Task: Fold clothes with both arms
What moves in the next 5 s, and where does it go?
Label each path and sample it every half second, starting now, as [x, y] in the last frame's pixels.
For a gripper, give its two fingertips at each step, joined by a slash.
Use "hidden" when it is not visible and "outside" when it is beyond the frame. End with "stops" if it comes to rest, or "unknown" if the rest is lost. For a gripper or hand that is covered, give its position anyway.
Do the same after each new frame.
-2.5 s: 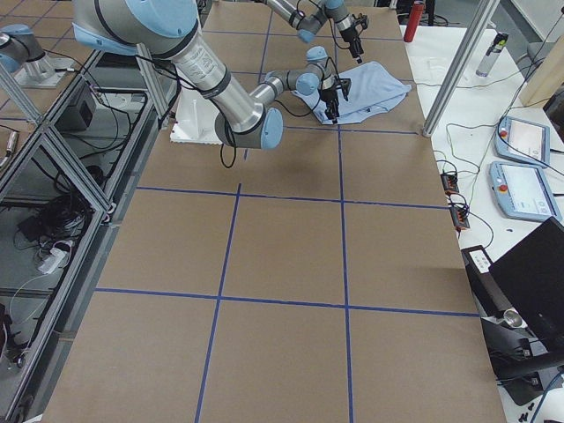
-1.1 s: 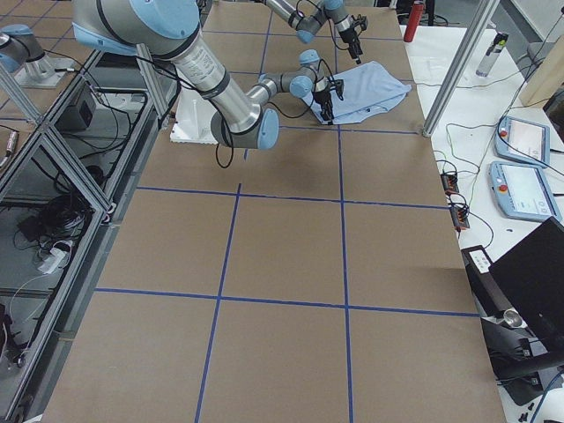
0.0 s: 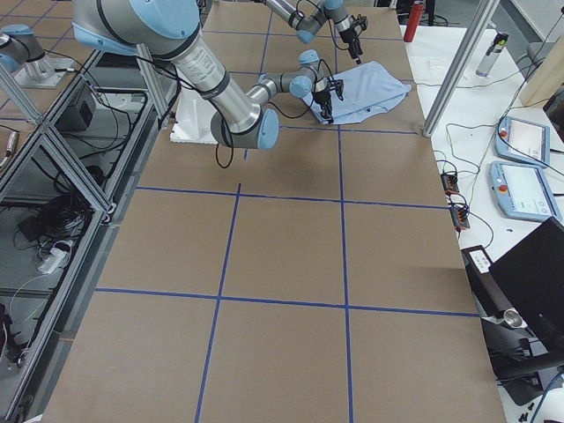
light blue shirt: [354, 93] [343, 104] [332, 114] [321, 122] [312, 124] stops
robot's right gripper: [331, 122]/[331, 122] [328, 125]/[328, 125] [308, 137]/[308, 137] [276, 143]/[276, 143] [260, 140]/[260, 140] [260, 135]/[260, 142] [259, 123]/[263, 137] [259, 125]/[265, 135] stops

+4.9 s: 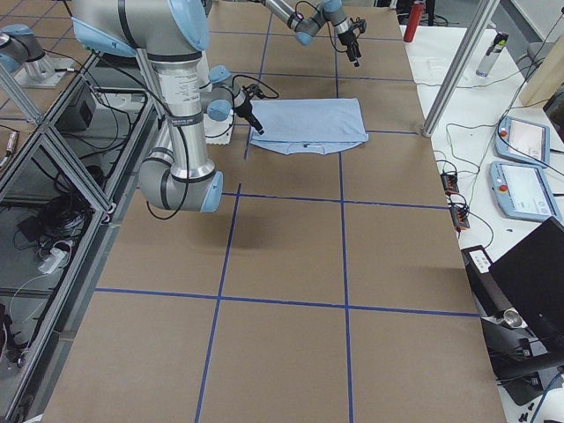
robot's right gripper: [255, 127]/[262, 134] [258, 127]/[262, 131] [259, 127]/[262, 129] [258, 126]/[261, 129] [256, 125]/[260, 129] [256, 126]/[259, 130] [256, 128]/[259, 131] [258, 130]/[259, 130] [266, 127]/[266, 127] [262, 141]/[262, 142] [255, 146]/[255, 147]

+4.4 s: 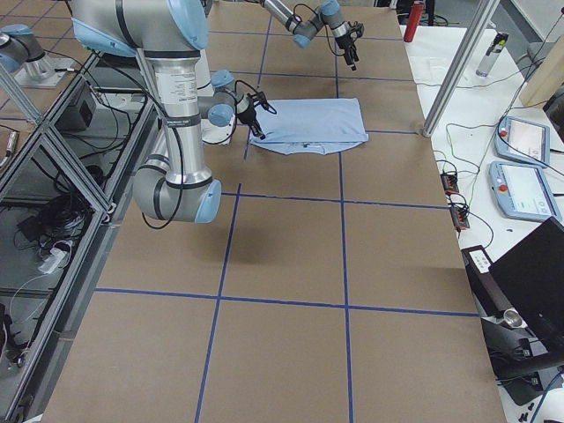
robot's left gripper: [356, 62]/[354, 71] [356, 63]/[354, 71] [356, 63]/[354, 71] [356, 63]/[353, 72] [350, 65]/[349, 71] [316, 71]/[315, 74] [284, 82]/[287, 85] [269, 92]/[272, 95] [256, 97]/[259, 100] [250, 100]/[252, 103] [249, 101]/[251, 105]
robot's right gripper: [264, 138]/[264, 138] [256, 146]/[256, 146] [254, 146]/[254, 147] [260, 129]/[259, 139] [272, 110]/[269, 129] [276, 109]/[271, 129] [285, 118]/[279, 138] [290, 120]/[282, 140] stops

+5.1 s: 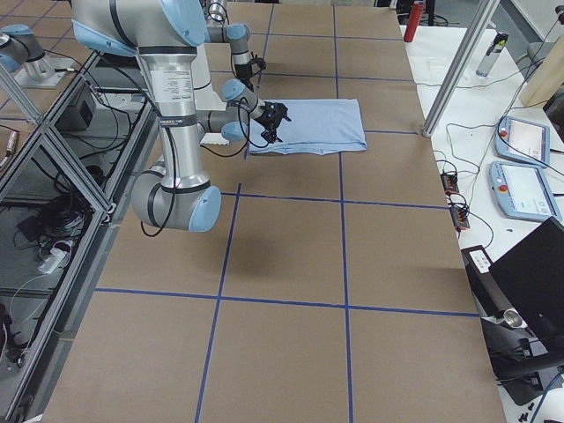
robot's left gripper: [249, 102]/[251, 105] [249, 103]/[251, 106] [251, 105]/[251, 105] [252, 105]/[252, 105] [252, 105]/[252, 105] [253, 105]/[253, 105] [253, 105]/[253, 105] [253, 105]/[253, 105] [253, 105]/[253, 105] [253, 97]/[253, 97] [249, 81]/[250, 81]
robot's right gripper: [290, 122]/[282, 141] [290, 122]/[282, 141] [289, 123]/[281, 141] [279, 123]/[270, 138] [265, 131]/[256, 143] [258, 134]/[248, 145] [258, 135]/[249, 146] [260, 134]/[252, 143] [257, 139]/[256, 140] [261, 128]/[260, 129] [261, 115]/[259, 116]

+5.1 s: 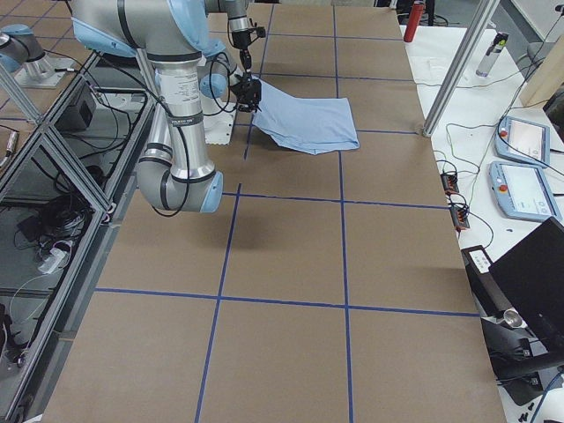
light blue shirt: [304, 120] [289, 117] [295, 120] [299, 123] [301, 124] stops
robot's left gripper: [249, 79]/[249, 79] [250, 56]/[250, 56] [274, 66]/[274, 66] [296, 75]/[296, 75] [310, 90]/[310, 90] [319, 92]/[319, 92] [325, 94]/[325, 94] [326, 93]/[327, 97] [325, 85]/[326, 93] stops
robot's right gripper: [260, 112]/[259, 114] [254, 99]/[253, 100] [281, 104]/[280, 105] [309, 119]/[308, 120] [318, 127]/[317, 128] [320, 130]/[319, 131] [321, 130]/[320, 131] [325, 125]/[320, 133] [320, 118]/[315, 132] [322, 130]/[320, 143] [348, 146]/[347, 157]

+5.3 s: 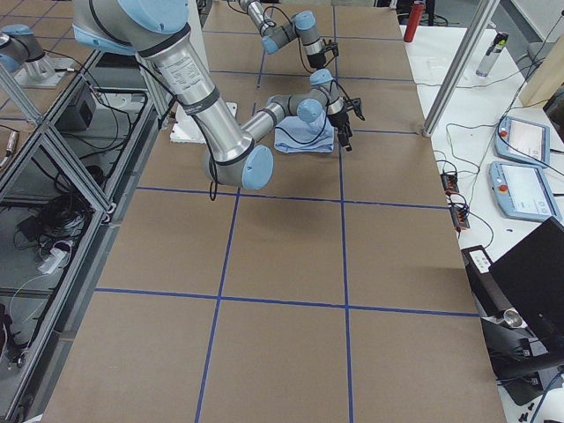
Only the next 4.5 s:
robot's right gripper: [349, 134]/[348, 148] [336, 125]/[334, 139] [328, 134]/[327, 139] [327, 134]/[327, 139] [325, 133]/[324, 139] [323, 133]/[324, 138] [322, 135]/[324, 139] [328, 135]/[328, 135] [335, 141]/[335, 141] [335, 142]/[335, 145]

